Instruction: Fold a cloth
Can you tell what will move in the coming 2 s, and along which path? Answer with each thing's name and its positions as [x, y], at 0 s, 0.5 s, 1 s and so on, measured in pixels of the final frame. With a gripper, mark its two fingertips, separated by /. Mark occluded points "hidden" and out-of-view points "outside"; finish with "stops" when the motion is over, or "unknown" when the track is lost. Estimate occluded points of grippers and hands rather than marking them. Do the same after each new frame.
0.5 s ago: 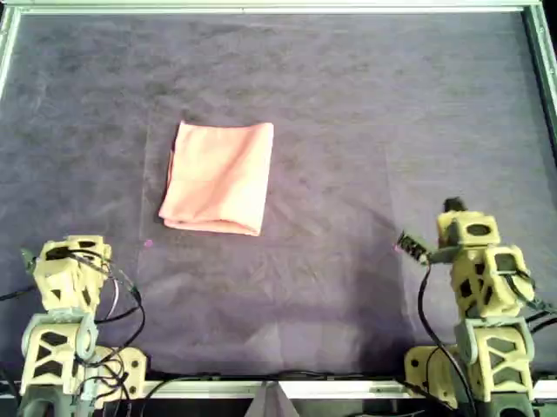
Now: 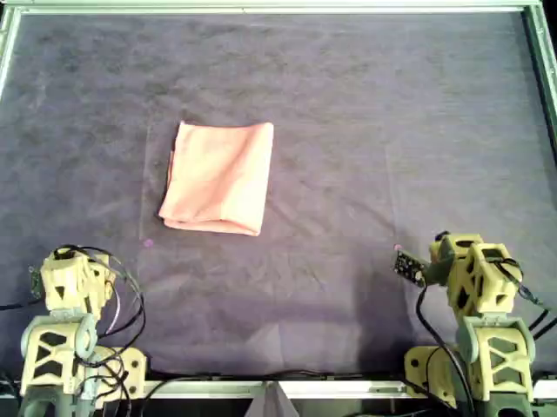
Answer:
left gripper: [99, 273]/[92, 273] [103, 285]/[96, 285] stops
right gripper: [446, 233]/[439, 235] [440, 255]/[433, 256] stops

